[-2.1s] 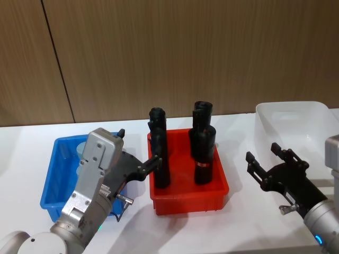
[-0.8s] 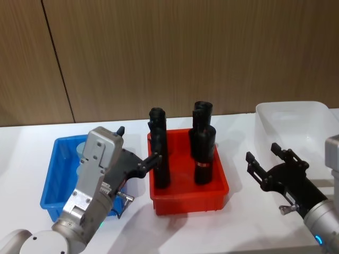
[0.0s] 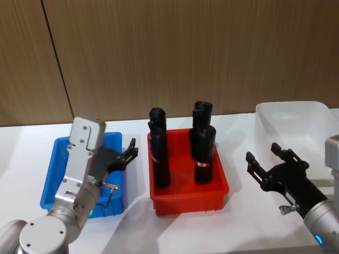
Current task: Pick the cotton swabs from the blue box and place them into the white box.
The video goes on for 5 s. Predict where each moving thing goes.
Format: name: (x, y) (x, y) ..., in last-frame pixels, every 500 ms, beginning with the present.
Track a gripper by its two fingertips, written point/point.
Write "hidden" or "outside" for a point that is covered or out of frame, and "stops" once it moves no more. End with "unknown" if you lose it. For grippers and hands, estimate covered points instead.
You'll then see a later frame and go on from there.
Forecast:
blue-lidded cotton swab jar: hidden (90, 179) (90, 179) (90, 179) (90, 179) (90, 179) (90, 179) (90, 178) (93, 164) (107, 139) (137, 126)
left gripper: (96, 128)/(133, 140) (79, 143)/(117, 148) (75, 154)/(111, 155) (70, 160)/(105, 160) (67, 162)/(101, 163) (67, 162)/(100, 163) (71, 162)/(100, 163) (76, 161)/(101, 163) (82, 148)/(105, 151) (96, 120)/(120, 127) (127, 106)/(150, 115)

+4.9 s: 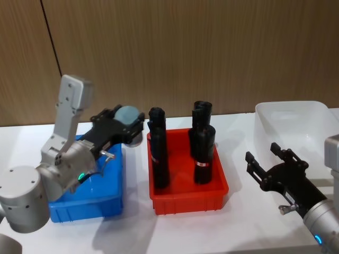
blue-lidded cotton swab jar: (129, 126) (166, 125) (190, 126) (197, 127) (201, 127) stops
left gripper: (119, 107)/(142, 115) (157, 104)/(179, 114) (182, 104)/(202, 116) (189, 104)/(209, 116) (193, 104)/(214, 115) stops
right gripper: (248, 154)/(274, 145) (248, 154)/(274, 145) (248, 154)/(274, 145) (245, 156)/(270, 146) (228, 162)/(250, 149) (218, 162)/(243, 143) (209, 161)/(236, 138) (200, 160)/(228, 132) (196, 152)/(224, 128) (194, 147)/(220, 127) (193, 144)/(215, 127)

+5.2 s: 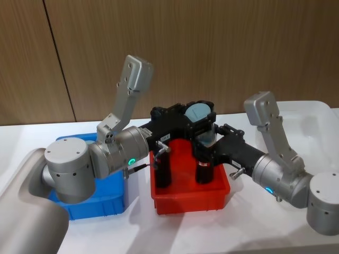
blue-lidded cotton swab jar: (202, 125) (199, 124) (201, 124) (218, 125) (252, 123) (284, 119) (303, 145) (312, 183) stops
left gripper: (194, 103)/(215, 115) (189, 104)/(216, 119) (188, 104)/(217, 119) (188, 104)/(217, 119) (188, 104)/(217, 119) (189, 104)/(218, 119) (189, 104)/(218, 119) (188, 104)/(217, 119) (187, 104)/(216, 120) (179, 108)/(209, 124) (157, 116)/(188, 135)
right gripper: (193, 143)/(213, 127) (191, 140)/(211, 125) (192, 140)/(212, 126) (208, 141)/(229, 130) (241, 137)/(264, 131) (272, 131)/(296, 127) (286, 127)/(314, 123) (290, 124)/(322, 119) (290, 123)/(323, 118) (285, 127)/(319, 121) (269, 138)/(304, 129)

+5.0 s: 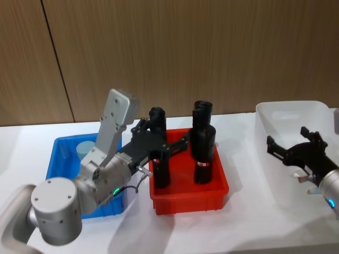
left gripper: (157, 116)/(188, 135) (140, 125)/(173, 146) (124, 130)/(160, 158) stops
right gripper: (269, 138)/(304, 129) (256, 148)/(291, 137) (245, 157)/(281, 144) (244, 157)/(280, 144) (244, 157)/(280, 144) (241, 156)/(276, 143) (236, 156)/(268, 142) (229, 149)/(258, 134) (219, 146)/(246, 130) (207, 147)/(231, 129) (201, 145)/(222, 127)

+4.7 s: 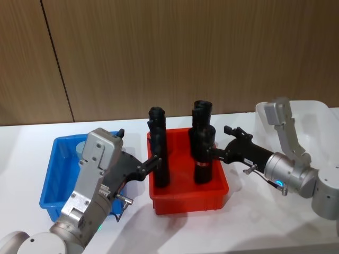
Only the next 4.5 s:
black garbage bag roll: (204, 155) (204, 155) (204, 155) (206, 144) (207, 133) (208, 122) (238, 96) (276, 83) (303, 112) (327, 150)
right gripper: (204, 147)/(226, 129) (200, 144)/(220, 126) (194, 141)/(214, 125) (197, 130)/(215, 117) (199, 119)/(217, 109) (201, 107)/(218, 101) (231, 82)/(249, 75) (269, 71)/(289, 64) (298, 75)/(316, 68) (325, 81)/(338, 77)

